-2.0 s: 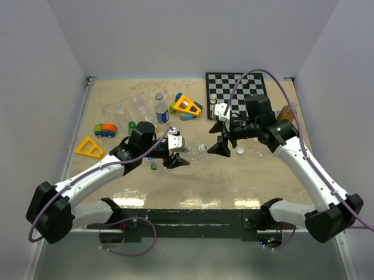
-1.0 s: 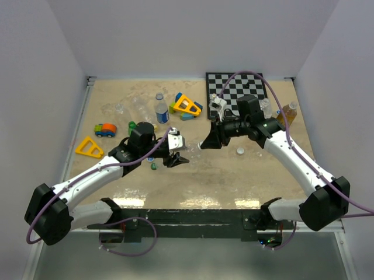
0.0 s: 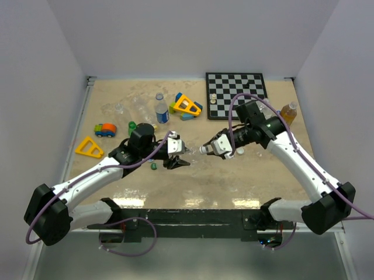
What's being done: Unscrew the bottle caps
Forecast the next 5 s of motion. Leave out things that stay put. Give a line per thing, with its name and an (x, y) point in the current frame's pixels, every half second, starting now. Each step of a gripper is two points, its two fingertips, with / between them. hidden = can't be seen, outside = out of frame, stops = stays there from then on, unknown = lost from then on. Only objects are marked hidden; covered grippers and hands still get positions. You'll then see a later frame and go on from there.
robot's right gripper: (207, 152)/(204, 145) (211, 150)/(213, 132) (203, 150)/(211, 140) (204, 152)/(206, 148) (204, 149)/(204, 146) (208, 152)/(206, 148) (214, 162)/(207, 141) (206, 162)/(208, 146) (203, 154)/(204, 151) (206, 154)/(205, 148) (208, 150)/(205, 144)

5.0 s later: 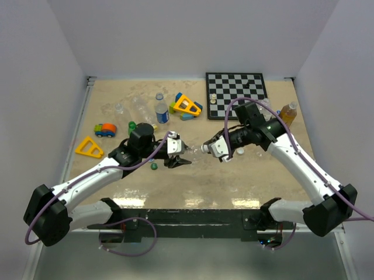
robot's right gripper: (208, 150)/(205, 144) (213, 159)/(209, 138) (211, 154)/(214, 137) (206, 158)/(208, 149) (204, 153)/(205, 149) (206, 154)/(206, 149) (210, 150)/(208, 145) (213, 156)/(209, 138) (205, 154)/(209, 136) (203, 153)/(207, 145) (204, 153)/(205, 149)

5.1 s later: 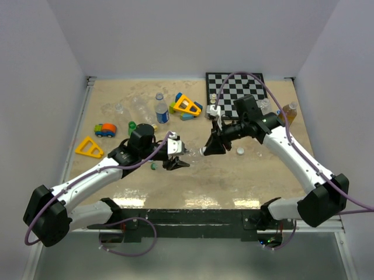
robot's right gripper: (205, 153)/(205, 148) (207, 151)/(204, 145) (208, 156)/(203, 134) (202, 156)/(208, 141) (200, 155)/(204, 147) (203, 154)/(204, 150) (203, 154)/(201, 148) (204, 160)/(198, 144) (208, 163)/(209, 140) (202, 160)/(207, 143) (203, 153)/(204, 149)

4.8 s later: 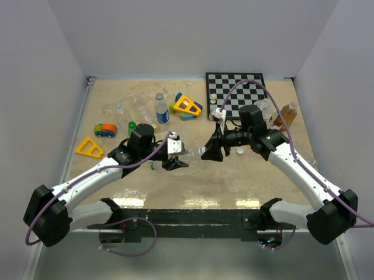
clear plastic bottle: (182, 155) (182, 156) (182, 155) (182, 155) (182, 155) (182, 155) (182, 156) (182, 156) (179, 156) (170, 154) (165, 153)
white bottle cap: (202, 151) (202, 153) (202, 151) (202, 150) (203, 150) (203, 150) (202, 151) (207, 152) (206, 144) (196, 137) (189, 142)
robot's left gripper: (188, 154)/(189, 164) (188, 154)/(189, 165) (187, 155)/(187, 166) (188, 152)/(189, 163) (188, 153)/(189, 164) (188, 153)/(189, 164) (188, 153)/(189, 164) (188, 155)/(188, 166) (187, 154)/(188, 165) (173, 149)/(176, 161) (168, 148)/(173, 159)
robot's right gripper: (202, 157)/(204, 147) (203, 154)/(204, 150) (204, 155)/(201, 149) (204, 157)/(199, 144) (210, 161)/(208, 137) (202, 159)/(205, 144) (203, 155)/(204, 149) (205, 156)/(204, 151) (208, 148)/(206, 142) (194, 142)/(196, 138) (186, 144)/(192, 136)

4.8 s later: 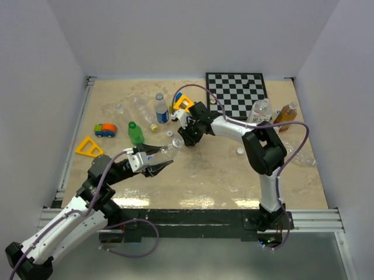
clear plastic bottle: (164, 153) (166, 152) (170, 152) (173, 154) (172, 156) (169, 152) (167, 146) (168, 141) (169, 135) (169, 131) (169, 132)
robot's left gripper: (168, 147)/(173, 159) (169, 146)/(174, 158) (175, 147)/(179, 159) (177, 148)/(181, 160) (178, 150)/(181, 162) (168, 141)/(178, 162) (140, 123)/(159, 141) (134, 135)/(153, 150) stops
robot's right gripper: (187, 144)/(189, 140) (192, 138)/(194, 124) (189, 154)/(177, 133) (187, 163)/(176, 147) (181, 155)/(179, 152) (180, 155)/(177, 151) (172, 134)/(172, 130) (172, 125)/(173, 122) (171, 126)/(173, 122) (171, 130)/(173, 124) (170, 132)/(174, 122)

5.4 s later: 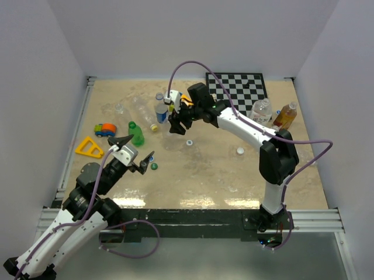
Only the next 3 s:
robot's left gripper: (134, 135)/(153, 150) (134, 135)/(153, 150) (134, 135)/(153, 150) (135, 127)/(156, 139) (129, 83)/(153, 92) (119, 85)/(145, 96) (119, 89)/(144, 101)
robot's right gripper: (170, 131)/(174, 120) (171, 131)/(176, 119) (173, 130)/(178, 117) (190, 118)/(197, 103) (251, 83)/(279, 68) (266, 81)/(297, 73) (275, 85)/(307, 79)

